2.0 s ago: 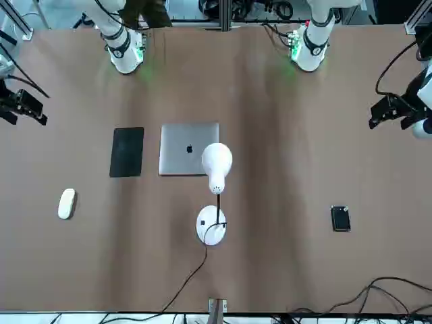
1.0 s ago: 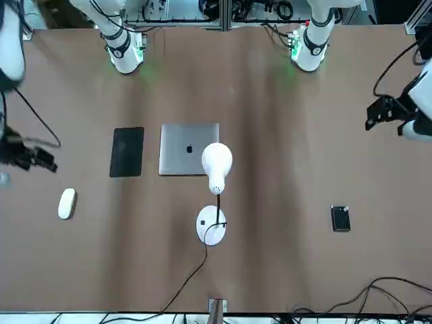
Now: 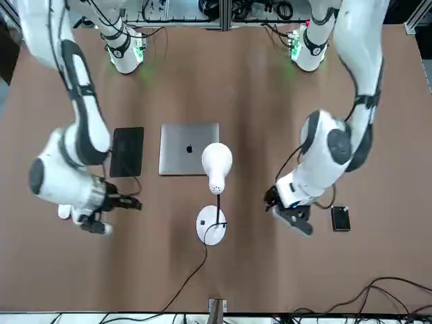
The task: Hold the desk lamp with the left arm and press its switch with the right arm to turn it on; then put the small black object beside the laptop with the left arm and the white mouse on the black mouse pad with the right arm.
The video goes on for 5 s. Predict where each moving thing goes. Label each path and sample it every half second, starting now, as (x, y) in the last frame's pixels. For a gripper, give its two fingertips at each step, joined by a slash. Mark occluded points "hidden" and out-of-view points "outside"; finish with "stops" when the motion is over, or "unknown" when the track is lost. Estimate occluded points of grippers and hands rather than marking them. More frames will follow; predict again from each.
left gripper: (140, 207)/(126, 205) (180, 220)/(174, 216) (192, 224)/(189, 220) (196, 226)/(195, 221) (200, 224)/(200, 221) (203, 222)/(202, 219) (203, 221)/(202, 218) (203, 221)/(202, 217) (196, 222)/(195, 218) (178, 225)/(177, 222) (139, 235)/(138, 229)
right gripper: (266, 210)/(281, 216) (243, 218)/(261, 235) (233, 218)/(249, 238) (225, 216)/(239, 237) (221, 214)/(233, 236) (220, 214)/(231, 235) (219, 214)/(229, 234) (217, 215)/(226, 233) (217, 214)/(224, 231) (217, 212)/(221, 229) (219, 215)/(227, 235)

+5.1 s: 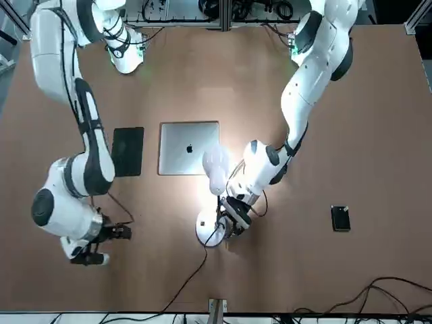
white mouse: hidden (67, 203) (67, 203) (67, 203) (67, 203) (67, 203) (67, 203) (68, 203) (71, 202) (83, 188) (100, 171)
left gripper: (130, 237)/(130, 231) (90, 238)/(90, 229) (80, 231)/(79, 221) (62, 214)/(62, 204) (68, 194)/(69, 185) (72, 196)/(74, 187) (73, 201)/(75, 192) (74, 206)/(77, 196) (75, 207)/(78, 197) (88, 194)/(89, 184) (105, 174)/(105, 165)
right gripper: (219, 215)/(228, 237) (229, 215)/(246, 234) (255, 213)/(270, 223) (297, 209)/(318, 216) (332, 206)/(352, 209) (344, 210)/(359, 207) (342, 214)/(355, 212) (342, 215)/(354, 214) (340, 215)/(353, 216) (337, 215)/(352, 217) (334, 216)/(350, 218)

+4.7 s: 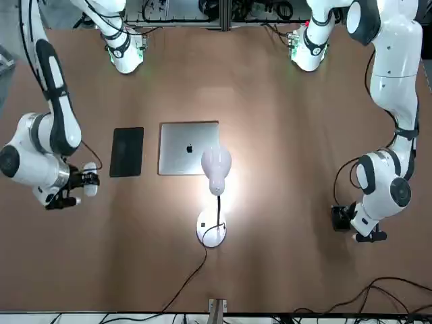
white mouse: (90, 180) (106, 165) (116, 161) stops
small black box: (341, 219) (341, 219) (341, 219) (332, 212) (317, 200) (302, 189) (278, 169) (252, 148) (248, 146) stops
left gripper: (97, 185)/(97, 176) (111, 167)/(111, 157) (121, 164)/(121, 151) (114, 162)/(109, 152) (96, 162)/(83, 157) (79, 163)/(57, 161) (59, 154)/(31, 156) (41, 143)/(8, 145) (36, 144)/(3, 144) (39, 135)/(5, 138) (47, 130)/(12, 134)
right gripper: (335, 215)/(351, 217) (333, 217)/(350, 219) (331, 218)/(349, 220) (322, 211)/(340, 213) (308, 199)/(325, 202) (294, 188)/(310, 190) (270, 168)/(286, 169) (244, 147)/(260, 147) (240, 146)/(256, 145) stops

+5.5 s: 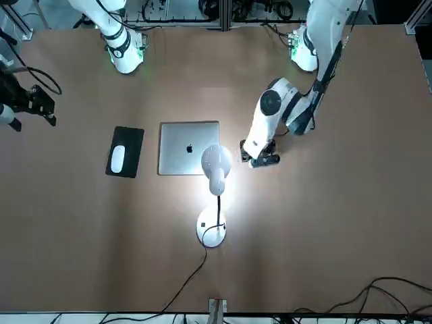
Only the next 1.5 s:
right gripper: (242, 150)/(260, 148) (272, 159)/(290, 157) (311, 161)/(335, 159) (367, 131)/(398, 131)

